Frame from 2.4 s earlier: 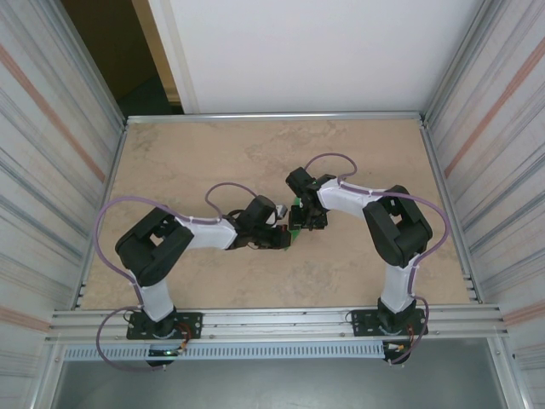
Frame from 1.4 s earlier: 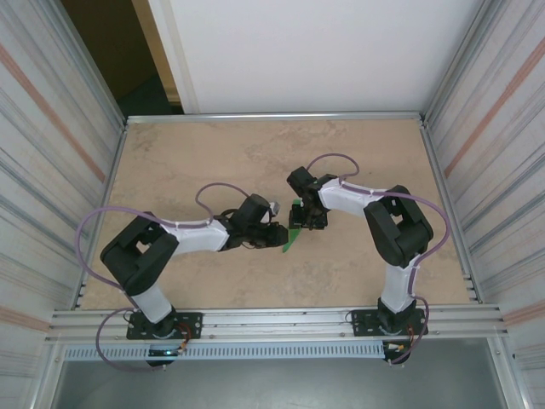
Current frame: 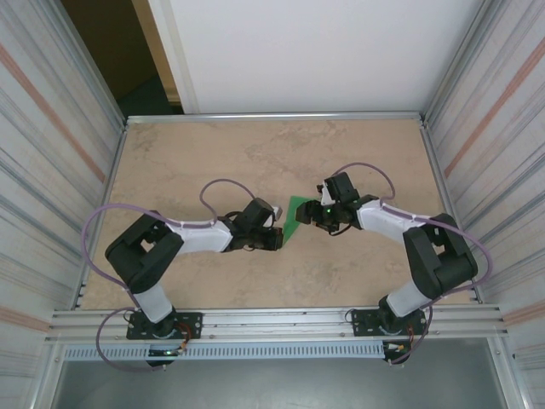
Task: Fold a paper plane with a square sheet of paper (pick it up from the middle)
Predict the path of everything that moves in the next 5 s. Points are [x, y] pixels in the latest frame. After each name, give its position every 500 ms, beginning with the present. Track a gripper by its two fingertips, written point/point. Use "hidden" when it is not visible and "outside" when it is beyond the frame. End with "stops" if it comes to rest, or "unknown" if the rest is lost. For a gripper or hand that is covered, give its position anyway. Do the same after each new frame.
green folded paper: [295, 215] [299, 213] [301, 216] [304, 220] [302, 222] [294, 214] [290, 210] [289, 210] [287, 210] stops
robot's right gripper: [297, 218]/[312, 222] [303, 205]/[313, 211] [297, 193]/[300, 194] [296, 209]/[299, 209] [295, 208]/[299, 209] [293, 192]/[304, 195] [301, 211]/[313, 213] [291, 216]/[304, 216] [289, 216]/[305, 217] stops

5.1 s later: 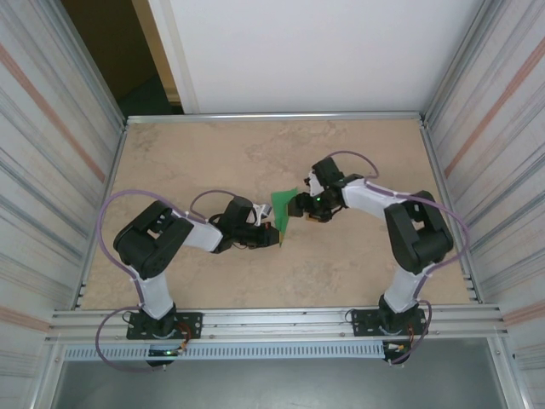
robot's right gripper: [289, 214]/[305, 217] [282, 218]/[285, 219] [276, 221]/[278, 222] stops

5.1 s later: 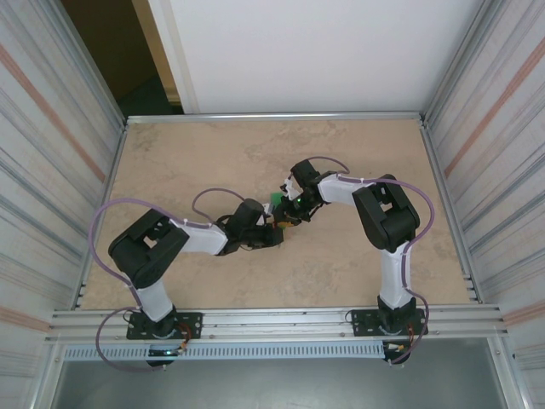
robot's right gripper: [275, 223]/[278, 224] [283, 194]/[296, 197] [290, 207]/[305, 206] [283, 209]/[300, 206] [283, 212]/[301, 207] [283, 212]/[300, 208] [289, 203]/[307, 203] [282, 219]/[282, 219] [278, 220]/[278, 220] [280, 205]/[281, 205] [286, 194]/[287, 195]

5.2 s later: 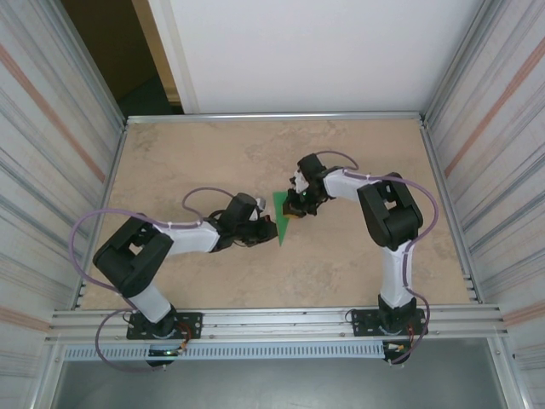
green folded paper: [283, 210] [281, 220] [281, 220] [281, 220] [280, 221] [279, 221] stops
robot's left gripper: [278, 233]/[278, 233] [281, 234]/[282, 234] [281, 234]/[281, 234] [281, 234]/[282, 234] [282, 228]/[282, 228] [281, 223]/[281, 223] [280, 222]/[280, 222] [279, 223]/[280, 223] [279, 224]/[279, 224] [273, 214]/[280, 211] [212, 221]/[228, 211]
robot's right gripper: [284, 214]/[285, 215] [281, 222]/[282, 223] [285, 201]/[288, 201] [282, 205]/[284, 205] [281, 207]/[284, 208] [281, 207]/[284, 207] [283, 205]/[284, 205] [282, 212]/[283, 212] [295, 183]/[297, 183] [295, 196]/[305, 198] [268, 215]/[286, 213]

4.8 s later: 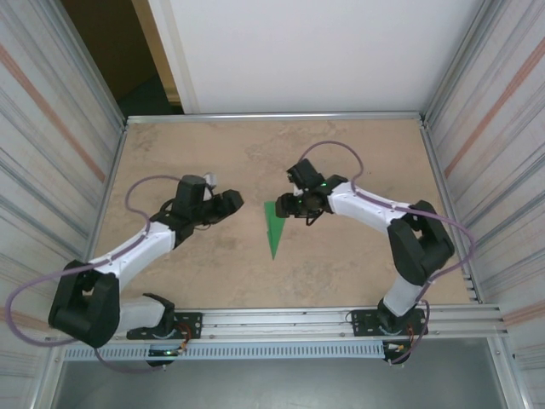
green folded paper: [275, 222] [277, 224] [282, 224] [280, 217] [267, 215] [274, 219] [281, 221] stops
robot's left gripper: [231, 208]/[243, 201] [207, 225]/[225, 214] [208, 229]/[226, 218] [217, 227]/[234, 216] [230, 228]/[245, 215] [245, 232]/[260, 220] [261, 229]/[267, 224] [268, 225]/[271, 222] stops
robot's right gripper: [281, 211]/[298, 211] [271, 219]/[287, 217] [286, 218]/[290, 217] [293, 212]/[293, 212] [269, 208]/[269, 208] [283, 215]/[283, 215] [289, 216]/[289, 216] stops

